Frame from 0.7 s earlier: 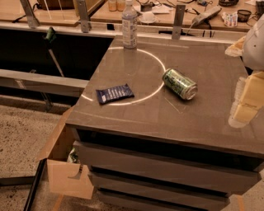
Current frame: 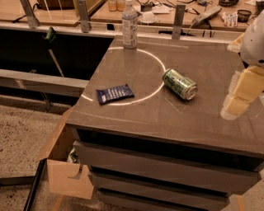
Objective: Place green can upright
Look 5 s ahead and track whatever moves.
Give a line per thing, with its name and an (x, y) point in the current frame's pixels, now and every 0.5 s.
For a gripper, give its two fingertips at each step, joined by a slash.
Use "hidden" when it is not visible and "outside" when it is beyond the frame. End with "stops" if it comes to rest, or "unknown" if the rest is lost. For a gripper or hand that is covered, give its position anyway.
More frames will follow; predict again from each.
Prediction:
robot gripper: (226, 116)/(229, 47) (211, 92)/(236, 46) (197, 67)/(243, 44) (191, 65)/(241, 48) (182, 68)/(232, 52) (172, 74)/(219, 55) (165, 79)/(210, 60) (160, 83)/(203, 65) (161, 87)/(194, 72) (165, 89)/(184, 78) (167, 82)/(183, 72)

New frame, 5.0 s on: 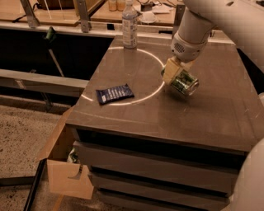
green can: (180, 80) (184, 63) (188, 54) (182, 52) (177, 55) (171, 59) (166, 63) (162, 66) (159, 69) (157, 71) (158, 73)
robot gripper: (167, 82)/(183, 72) (171, 64)/(184, 53) (176, 54)/(186, 43) (171, 53)/(181, 42) (167, 55)/(176, 44) (163, 60)/(171, 49) (159, 64)/(166, 53) (155, 68)/(162, 56) (153, 71)/(160, 59) (151, 73)/(158, 61) (154, 78)/(163, 60)

